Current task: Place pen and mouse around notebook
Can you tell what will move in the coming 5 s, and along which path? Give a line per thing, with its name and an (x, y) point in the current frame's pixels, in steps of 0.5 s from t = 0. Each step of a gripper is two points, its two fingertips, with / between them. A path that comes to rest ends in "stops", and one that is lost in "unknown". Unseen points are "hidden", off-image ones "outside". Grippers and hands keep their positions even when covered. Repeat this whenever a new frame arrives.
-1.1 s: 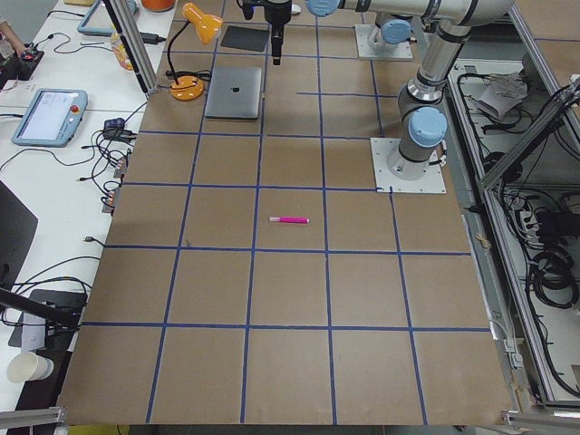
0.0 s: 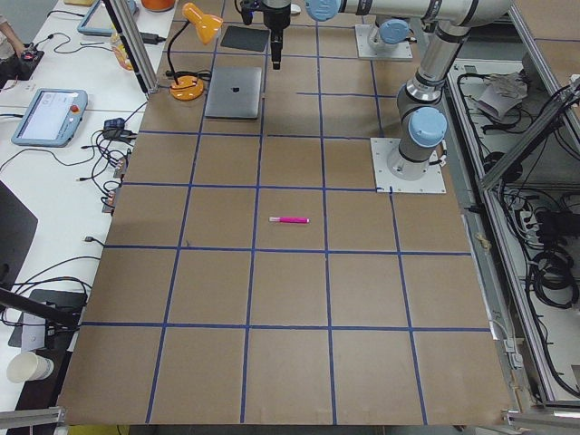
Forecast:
pink pen: (289, 219) (289, 219) (289, 219) (289, 219) (289, 219) (289, 219) (289, 218) (286, 183) (284, 147) (283, 116) (287, 97)
white computer mouse: (289, 9) (289, 9) (289, 9) (289, 9) (289, 9) (289, 9) (289, 9) (289, 8) (289, 7) (286, 5) (275, 2)
right gripper: (276, 69)/(276, 64) (278, 114)/(278, 109) (280, 159)/(280, 153) (280, 187)/(280, 181) (280, 216)/(280, 208) (280, 225)/(281, 218) (281, 223)/(283, 217) (281, 187)/(281, 182) (282, 151)/(279, 147) (283, 120)/(280, 117) (290, 101)/(285, 100)

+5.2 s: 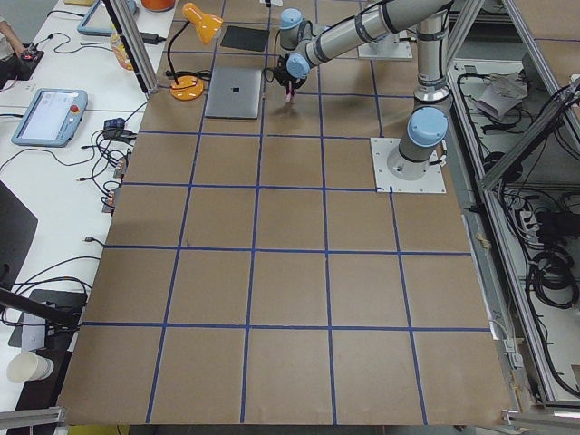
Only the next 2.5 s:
white computer mouse: (271, 1) (253, 13) (248, 21) (245, 28) (241, 36) (241, 36)
right gripper: (292, 94)/(286, 93) (291, 96)/(286, 94) (290, 90)/(286, 87) (290, 83)/(287, 79) (289, 77)/(288, 71) (286, 73)/(285, 68)
left gripper: (268, 7)/(268, 0) (249, 19)/(249, 11) (244, 25)/(244, 17) (240, 30)/(240, 23) (236, 36)/(237, 28) outside

